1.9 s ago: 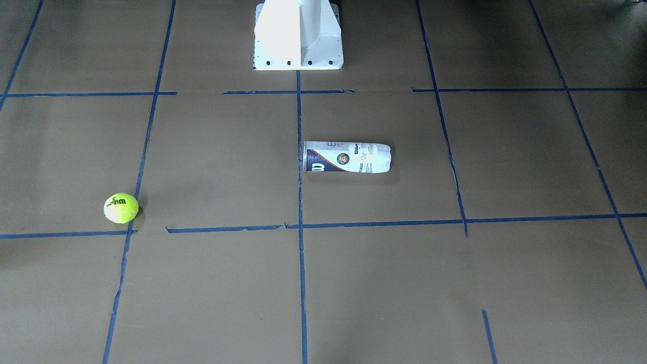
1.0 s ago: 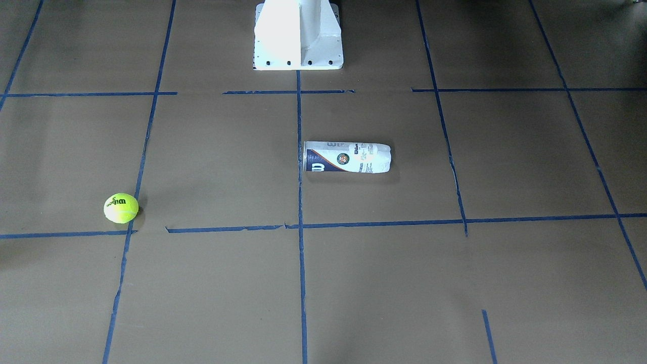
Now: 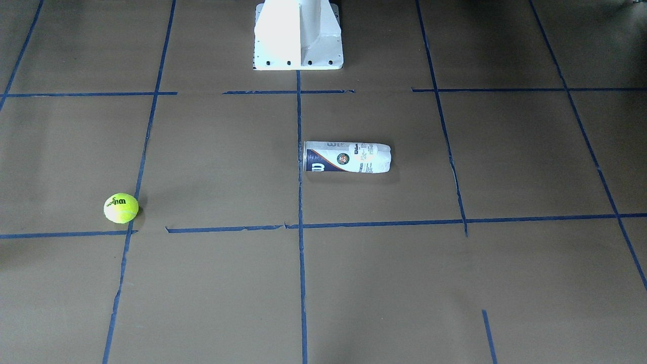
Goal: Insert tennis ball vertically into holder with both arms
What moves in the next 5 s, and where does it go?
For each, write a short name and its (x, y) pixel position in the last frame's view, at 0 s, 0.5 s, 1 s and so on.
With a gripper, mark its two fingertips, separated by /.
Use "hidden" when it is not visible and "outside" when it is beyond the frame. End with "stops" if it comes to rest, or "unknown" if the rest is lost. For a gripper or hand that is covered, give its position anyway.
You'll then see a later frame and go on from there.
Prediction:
robot's left gripper: outside outside outside/(613, 115) (592, 140)/(552, 121) (492, 152)/(456, 125) (386, 156)/(362, 127) (347, 165)/(336, 135) (332, 160)/(329, 132) (319, 158)/(319, 132) (317, 164)/(317, 139) (317, 172)/(317, 148)

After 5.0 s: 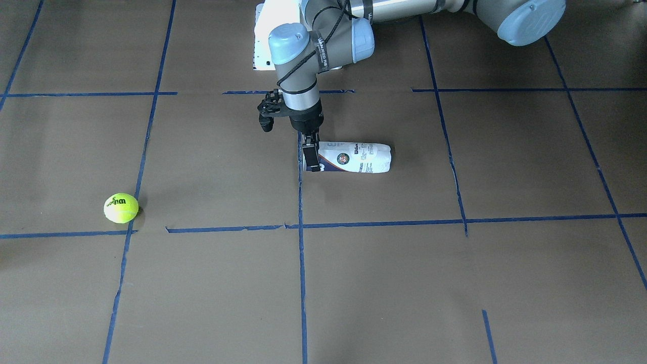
white tennis ball can: (348, 158) (347, 158) (347, 158) (347, 159) (318, 159) (299, 159) (296, 160) (292, 161) (295, 162) stops
robot's left gripper: (317, 172)/(317, 148) (319, 175)/(319, 151) (321, 177)/(321, 155) (317, 177)/(317, 157) (297, 177)/(291, 158) (274, 173)/(253, 154) (286, 170)/(254, 150) (304, 171)/(271, 152) (307, 173)/(276, 155) (310, 173)/(279, 155) (312, 173)/(282, 156)
robot's right gripper: outside outside outside outside outside outside outside (2, 132)/outside (50, 151)/(2, 167) (96, 165)/(50, 171) (127, 179)/(84, 184)

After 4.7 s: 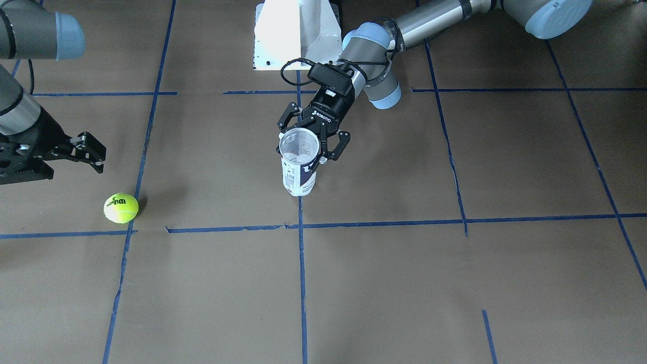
yellow tennis ball: (121, 208) (121, 208) (121, 208) (121, 208) (121, 208) (122, 208) (125, 207) (141, 200) (185, 176) (245, 134) (279, 121)
robot's right gripper: (112, 169)/(67, 174) (128, 186)/(86, 192) (130, 197)/(89, 204) (137, 196)/(98, 203) (144, 195)/(106, 203) (146, 203)/(107, 210) (141, 207)/(113, 212) (162, 200)/(133, 206) (224, 159)/(197, 164) (284, 121)/(257, 127) (307, 123)/(279, 127)

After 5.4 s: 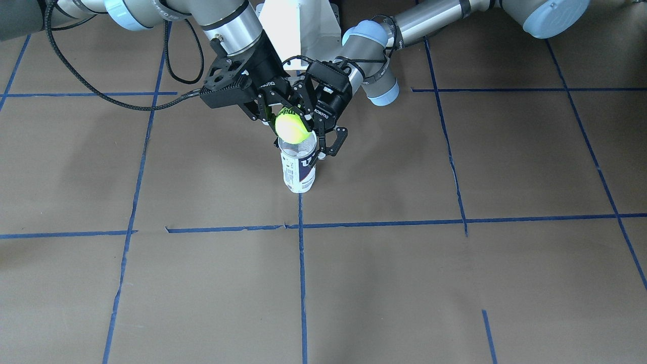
robot's right gripper: (311, 129)/(283, 132) (317, 126)/(278, 131) (309, 128)/(271, 134) (209, 163)/(169, 168) (79, 214)/(34, 218) outside outside outside outside outside (67, 215)/(36, 215)

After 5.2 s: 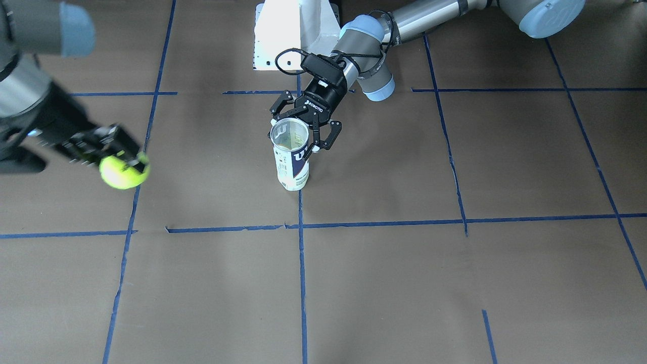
yellow tennis ball: (124, 169) (191, 147) (257, 126) (288, 127) (291, 144) (291, 157) stops
robot's left gripper: (302, 161)/(270, 141) (302, 161)/(270, 141) (302, 161)/(270, 141) (302, 161)/(270, 141) (303, 161)/(271, 141) (301, 155)/(267, 132) (297, 129)/(259, 101) (325, 134)/(282, 108) (405, 205)/(358, 187) (519, 234)/(474, 223) (626, 203)/(582, 196)
robot's right gripper: (137, 173)/(108, 174) (274, 122)/(246, 123) (303, 118)/(275, 119) (307, 121)/(277, 121) (308, 121)/(275, 121) (295, 125)/(261, 125) (237, 142)/(197, 141) (142, 153)/(103, 153) (60, 156)/(20, 158) (3, 164)/outside outside

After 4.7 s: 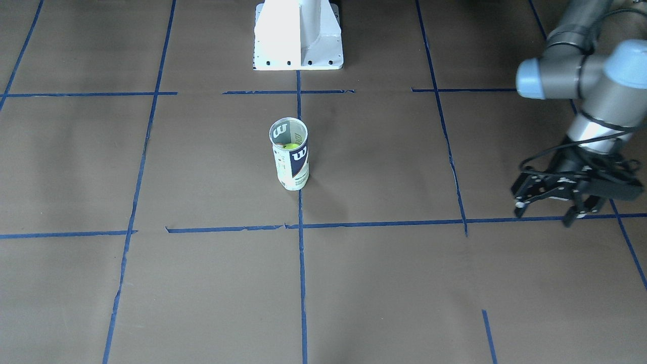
robot's left gripper: (561, 226)/(516, 217) outside/(617, 181) outside outside outside outside/(644, 115) outside/(642, 115) outside/(644, 114) outside/(645, 114) outside outside

